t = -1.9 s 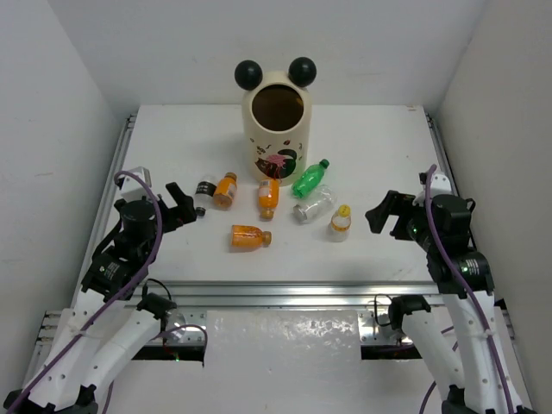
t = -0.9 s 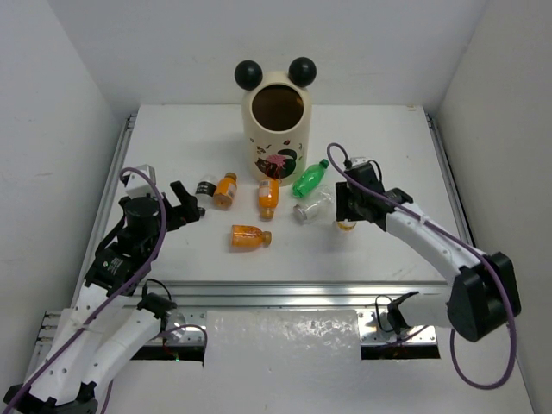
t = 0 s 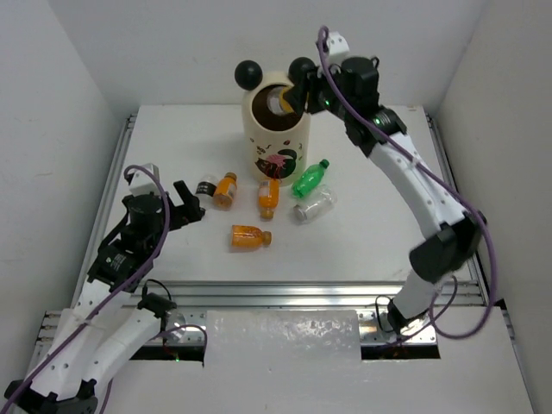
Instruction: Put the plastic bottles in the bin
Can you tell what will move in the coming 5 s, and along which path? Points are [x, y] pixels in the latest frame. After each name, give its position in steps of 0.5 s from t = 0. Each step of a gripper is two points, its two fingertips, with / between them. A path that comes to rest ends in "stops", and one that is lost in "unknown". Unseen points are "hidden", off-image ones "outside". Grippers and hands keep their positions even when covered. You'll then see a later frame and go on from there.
orange bottle: [250, 236] [250, 236] [250, 236] [249, 233] [245, 229] [248, 227] [261, 223] [263, 223] [255, 171] [263, 118] [273, 106]
robot's left gripper: [164, 208]/[196, 199] [165, 208]/[197, 199] [149, 211]/[180, 198] [150, 210]/[182, 197] [157, 208]/[189, 197] [166, 209]/[197, 200] [236, 222]/[250, 223] [250, 220]/[257, 223] [251, 197]/[258, 199] [243, 103]/[256, 102] [254, 93]/[281, 87]
robot's right gripper: [288, 92]/[302, 88] [274, 105]/[302, 95] [259, 241]/[268, 214] [257, 254]/[262, 230] [252, 244]/[260, 224] [258, 246]/[263, 237] [268, 241]/[273, 231] [267, 245]/[271, 234] [269, 244]/[286, 218] [318, 221]/[347, 212] [319, 231]/[349, 227]

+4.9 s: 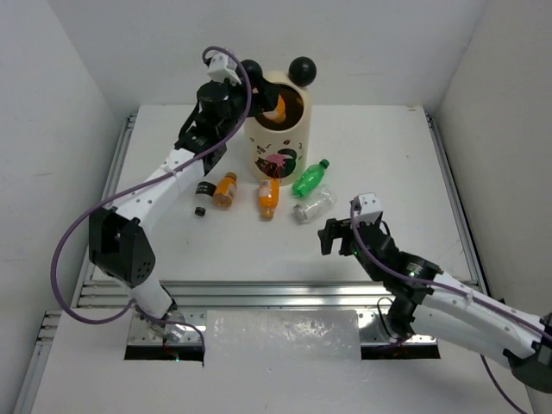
clear bottle with silver cap: [314, 204] [314, 204] hidden [296, 222] [293, 227] [285, 187] [274, 122] hidden hidden hidden hidden
green bottle: [310, 179] [310, 179] [310, 179] [310, 179] [310, 179] [310, 179] [310, 179] [310, 179] [310, 180] [315, 183] [310, 201]
robot's left gripper: [254, 90]/[279, 85] [230, 106]/[257, 100] [216, 174]/[242, 171] [250, 200]/[271, 201] [282, 217]/[303, 222] [282, 205]/[298, 207] [247, 86]/[269, 80] [256, 103]/[289, 100] [208, 165]/[242, 162] [200, 203]/[232, 202] [242, 203]/[269, 205]
robot's right gripper: [320, 231]/[350, 225] [305, 198]/[333, 207] [309, 208]/[332, 221] [301, 234]/[321, 229] [287, 252]/[298, 232] [291, 243]/[310, 219] [342, 224]/[374, 222] [343, 217]/[373, 220] [315, 186]/[341, 198] [306, 182]/[323, 190] [306, 223]/[320, 218]

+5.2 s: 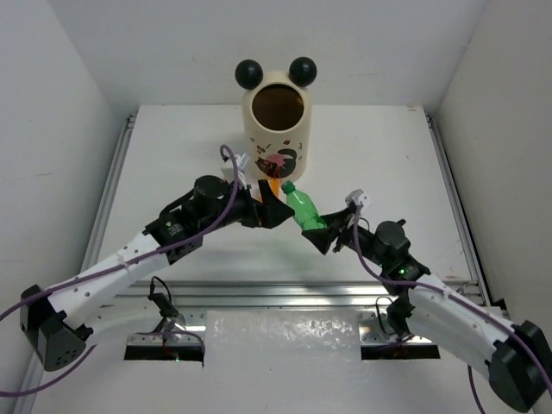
green bottle: [304, 210] [289, 197] [269, 143] hidden hidden [286, 114] stops
orange bottle with white label: [268, 198] [268, 198] [268, 198] [268, 198] [268, 198] [270, 199] [284, 216] [292, 227] [292, 205] hidden [270, 123]
robot's left gripper: [270, 208]/[293, 211] [296, 213]/[307, 216] [248, 128]/[267, 124] [254, 101]/[275, 98] [235, 103]/[269, 94] [179, 189]/[209, 181] [207, 202]/[234, 199] [286, 232]/[302, 239] [285, 194]/[299, 196] [262, 96]/[282, 93] [209, 130]/[243, 122]
robot's right gripper: [304, 230]/[314, 219] [297, 244]/[307, 222] [331, 216]/[358, 217] [334, 225]/[361, 227] [296, 222]/[322, 222] [258, 197]/[282, 196] [277, 227]/[291, 220] [285, 246]/[293, 229] [300, 241]/[321, 219] [323, 239]/[350, 229] [320, 245]/[346, 234]

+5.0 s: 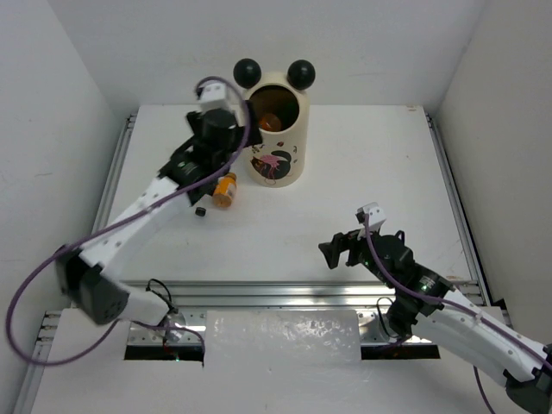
clear bottle with black label: [204, 194] [204, 194] [202, 194] [199, 193] [200, 199] [246, 203] [252, 201] [273, 151] [279, 124] [280, 117] [277, 122]
robot's left gripper: [218, 128]/[251, 121] [174, 196]/[201, 184] [189, 204]/[213, 196] [193, 200]/[207, 196] [192, 198]/[207, 194] [244, 205]/[249, 214] [250, 205]/[253, 215] [204, 176]/[229, 172] [194, 177]/[223, 169] [214, 178]/[243, 177] [224, 181]/[250, 185]
robot's right gripper: [320, 245]/[346, 234] [315, 252]/[339, 239] [309, 259]/[331, 244] [307, 262]/[328, 246] [300, 264]/[320, 247] [263, 203]/[279, 183] [250, 200]/[254, 191] [274, 154]/[285, 142] [281, 103]/[293, 96] [265, 102]/[293, 84] [289, 144]/[315, 122]

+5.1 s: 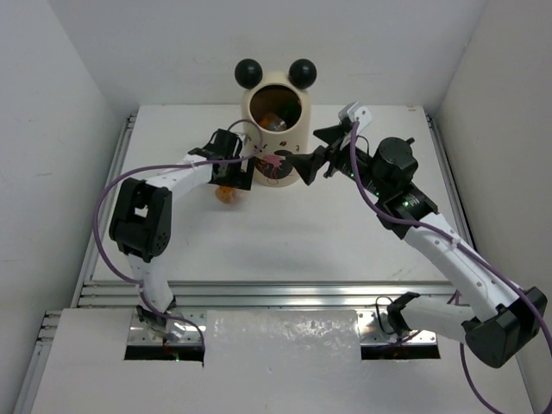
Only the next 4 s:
orange bottle with white label: [230, 186] [229, 188] [248, 195] [261, 199] [270, 177] [285, 106] [273, 101] [275, 102] [277, 103]
robot's left gripper: [223, 183]/[249, 187] [226, 193]/[238, 194] [248, 196]/[256, 202] [258, 205]/[260, 214] [220, 175]/[243, 183] [174, 204]/[206, 199] [179, 204]/[210, 201] [182, 204]/[213, 203] [151, 208]/[183, 195]
robot's right gripper: [288, 154]/[313, 132] [295, 174]/[317, 152] [280, 187]/[293, 172] [252, 200]/[257, 185] [262, 176]/[272, 164] [275, 105]/[293, 94] [260, 89]/[278, 76] [271, 109]/[300, 91] [328, 172]/[361, 162]

